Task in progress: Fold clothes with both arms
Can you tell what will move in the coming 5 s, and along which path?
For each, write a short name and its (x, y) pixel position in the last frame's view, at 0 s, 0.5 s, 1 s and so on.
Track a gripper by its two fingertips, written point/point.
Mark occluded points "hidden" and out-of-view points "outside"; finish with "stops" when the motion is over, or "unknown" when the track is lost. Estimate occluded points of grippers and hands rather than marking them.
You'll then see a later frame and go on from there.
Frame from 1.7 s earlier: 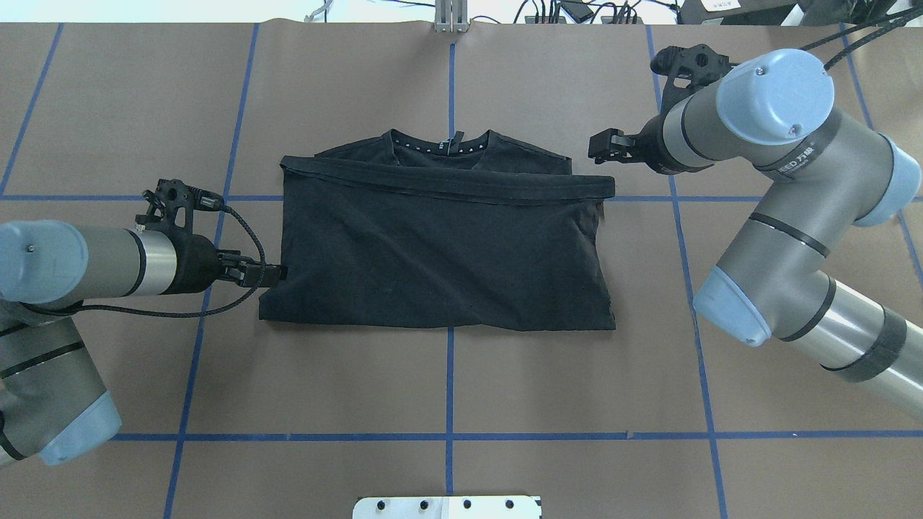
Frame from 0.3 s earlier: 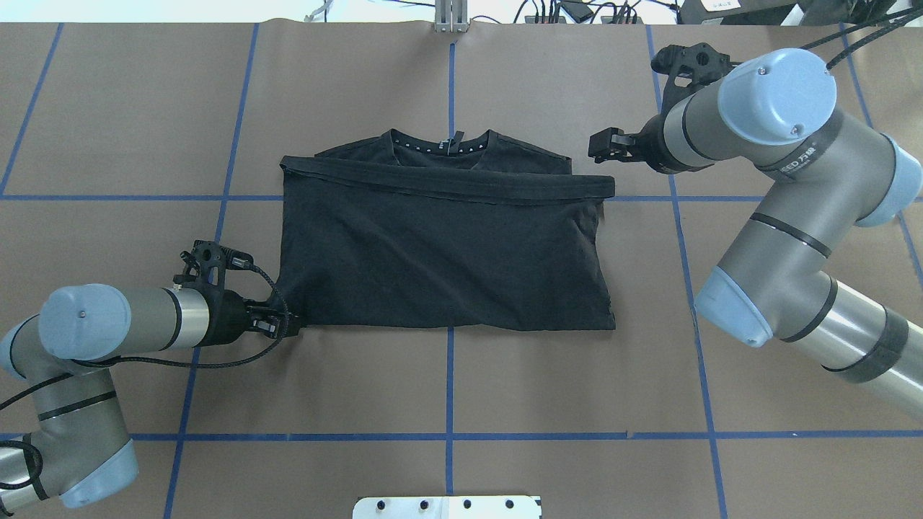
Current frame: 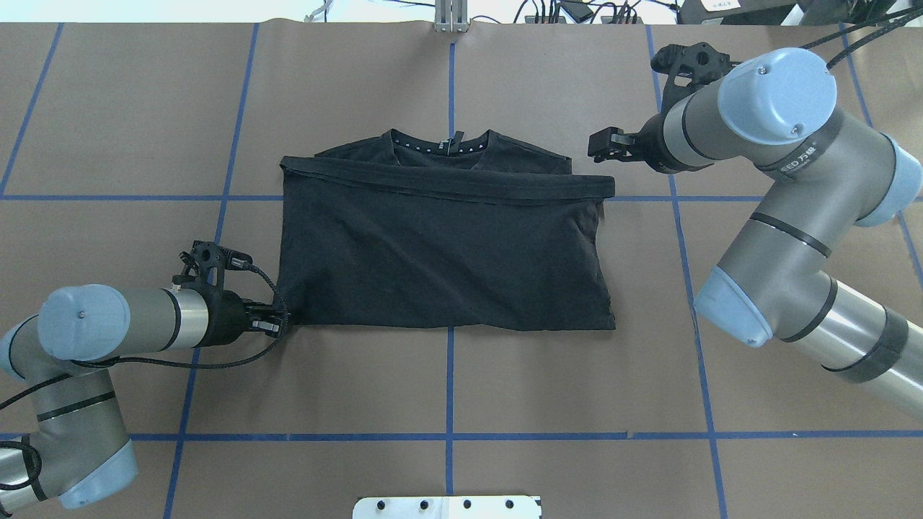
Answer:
black T-shirt: (444, 236) (443, 235) (424, 228) (399, 202) (382, 181) (374, 176) stops
robot's left gripper: (284, 311)/(301, 318) (289, 307)/(290, 308) (247, 232)/(248, 232) (248, 131)/(250, 132) (251, 84)/(253, 84) (209, 71)/(232, 84) (167, 80)/(206, 105) (163, 84)/(202, 109) stops
robot's right gripper: (598, 157)/(655, 165) (598, 158)/(654, 166) (595, 161)/(651, 168) (594, 163)/(650, 170) (590, 165)/(646, 172) (555, 182)/(611, 191) (496, 181)/(546, 199) (481, 195)/(524, 214) (480, 209)/(520, 226) (479, 222)/(516, 238) (483, 221)/(514, 234)

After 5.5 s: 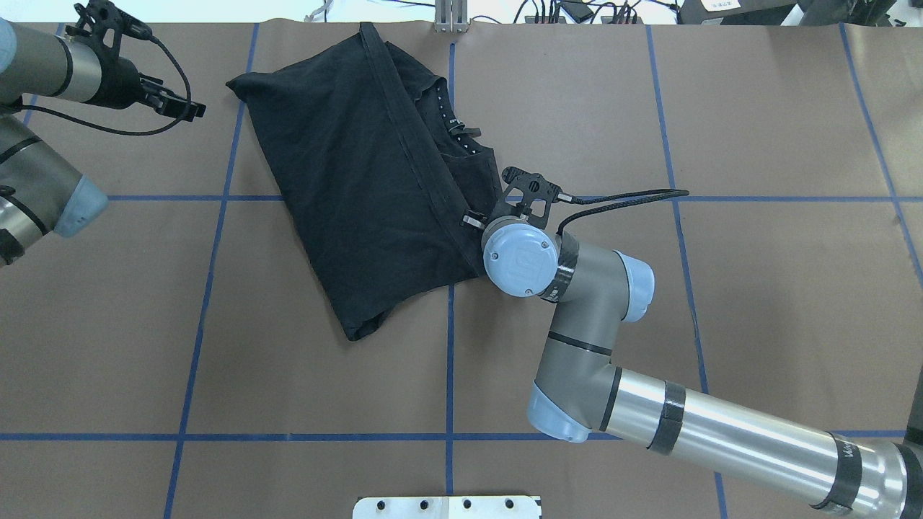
black T-shirt: (374, 176) (375, 177) (386, 192) (405, 225) (411, 235) stops
robot's right gripper: (489, 223)/(506, 230) (493, 225)/(494, 226) (509, 241)/(510, 242) (506, 301)/(506, 301) (504, 319)/(505, 320) (494, 299)/(522, 305) (470, 252)/(526, 261) (446, 239)/(499, 245) (453, 253)/(505, 251) (443, 264)/(490, 256) (451, 280)/(494, 267)

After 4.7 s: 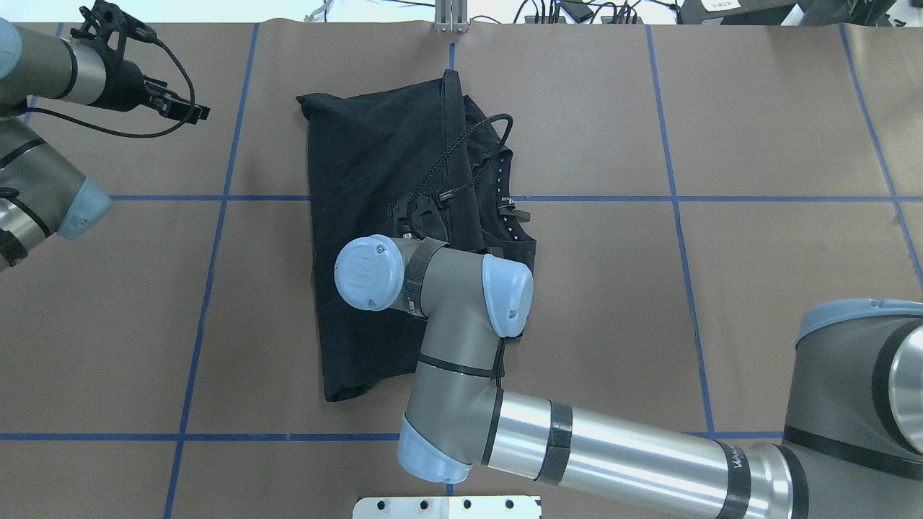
robot's right gripper: (447, 272)/(493, 261) (453, 286)/(494, 273) (462, 293)/(499, 278) (488, 292)/(513, 278) (562, 297)/(588, 283) (522, 287)/(552, 272) (485, 324)/(516, 311) (490, 346)/(513, 335) (503, 346)/(522, 334) (512, 342)/(518, 339) (526, 338)/(526, 338)

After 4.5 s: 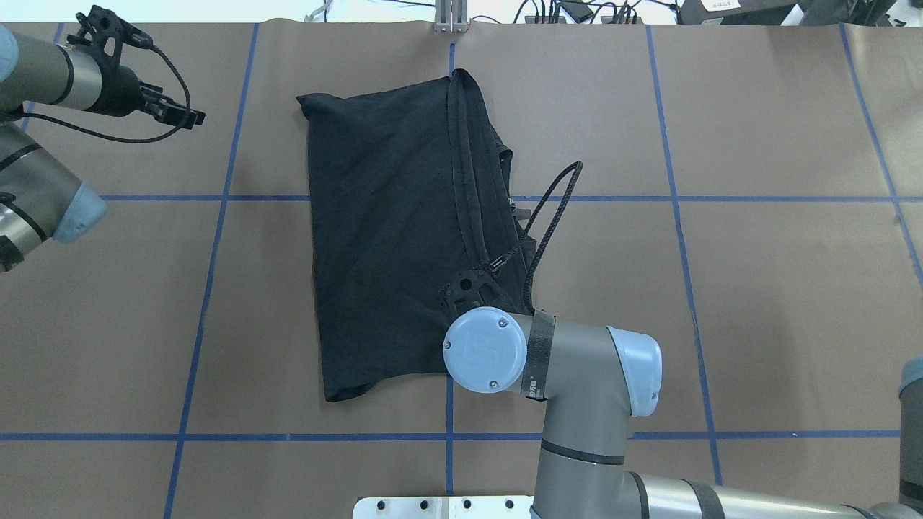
black T-shirt: (414, 235) (420, 243) (426, 252) stops
robot's left gripper: (164, 95)/(203, 119) (164, 95)/(203, 119) (164, 95)/(203, 118) (164, 95)/(203, 118) (167, 91)/(207, 114) (169, 90)/(209, 110) (168, 92)/(209, 112) (168, 94)/(208, 113) (168, 94)/(208, 113) (168, 93)/(209, 113) (205, 122)/(246, 133)
robot's right gripper: (510, 344)/(520, 338) (523, 338)/(523, 338) (551, 362)/(551, 362) (544, 384)/(546, 384) (523, 330)/(560, 325) (508, 276)/(564, 268) (493, 248)/(544, 239) (501, 249)/(551, 238) (518, 240)/(567, 227) (552, 225)/(602, 210) (540, 220)/(596, 212)

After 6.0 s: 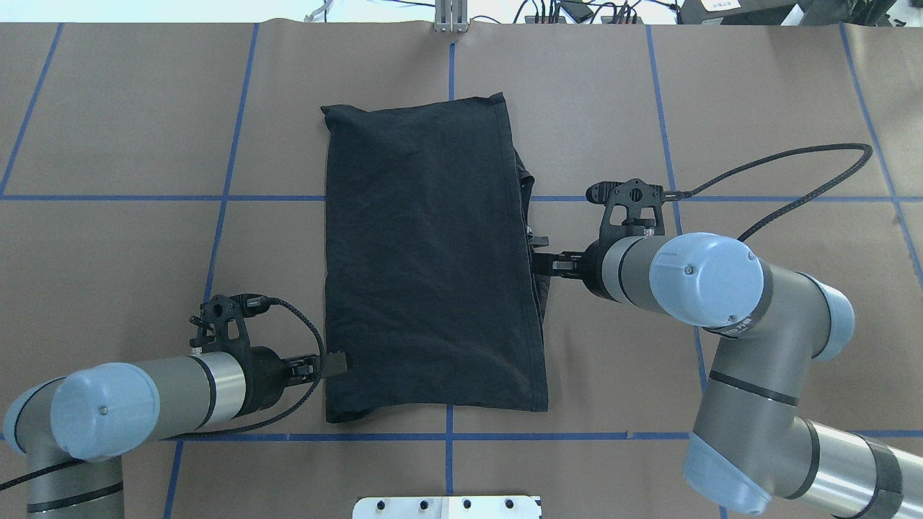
robot's left gripper: (303, 364)/(351, 357) (306, 390)/(354, 382) (320, 413)/(364, 406) (331, 417)/(361, 413) (331, 412)/(365, 407) (326, 405)/(363, 397) (330, 406)/(362, 398) (347, 401)/(348, 400) stops
robot's right gripper: (544, 262)/(600, 264) (542, 263)/(598, 266) (542, 264)/(598, 266) (541, 264)/(598, 266) (541, 264)/(598, 266) (541, 264)/(598, 266) (541, 264)/(598, 266) (539, 271)/(595, 272) (520, 300)/(574, 309) (503, 303)/(554, 315) (508, 299)/(558, 307)

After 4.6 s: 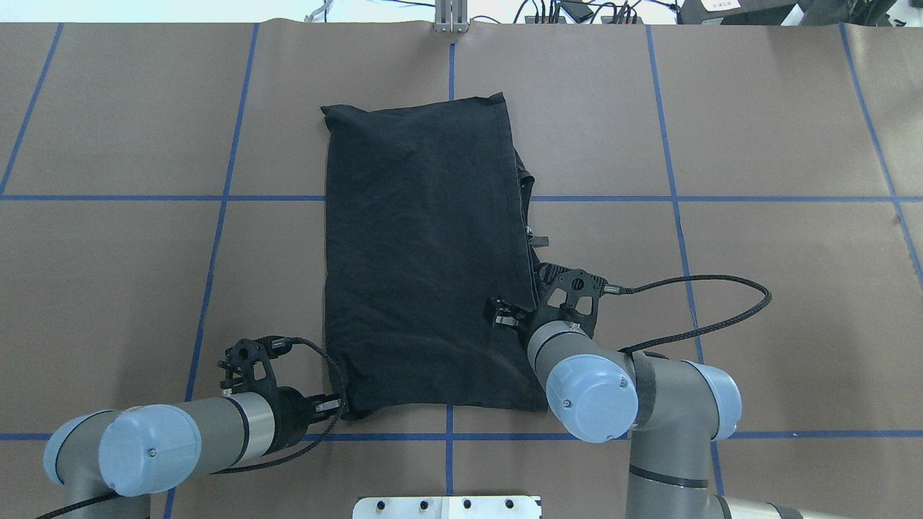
black T-shirt: (430, 257) (430, 257) (430, 257) (430, 257) (430, 257) (431, 258) (431, 259) (438, 287) (443, 296) (448, 272) (448, 240)
robot's left gripper: (347, 400)/(348, 400) (348, 402)/(349, 402) (349, 402)/(350, 402) (350, 403)/(351, 403) (350, 403)/(351, 403) (350, 403)/(351, 403) (353, 403)/(353, 403) (345, 403)/(345, 403) (338, 405)/(339, 404) (353, 326)/(354, 326) (352, 231)/(354, 231)
robot's right gripper: (502, 302)/(553, 314) (510, 298)/(559, 304) (515, 297)/(559, 302) (519, 300)/(560, 304) (520, 299)/(545, 301) (529, 299)/(532, 299) (521, 300)/(524, 300) (524, 337)/(527, 337) (527, 351)/(529, 352) (538, 316)/(541, 316) (534, 276)/(537, 276)

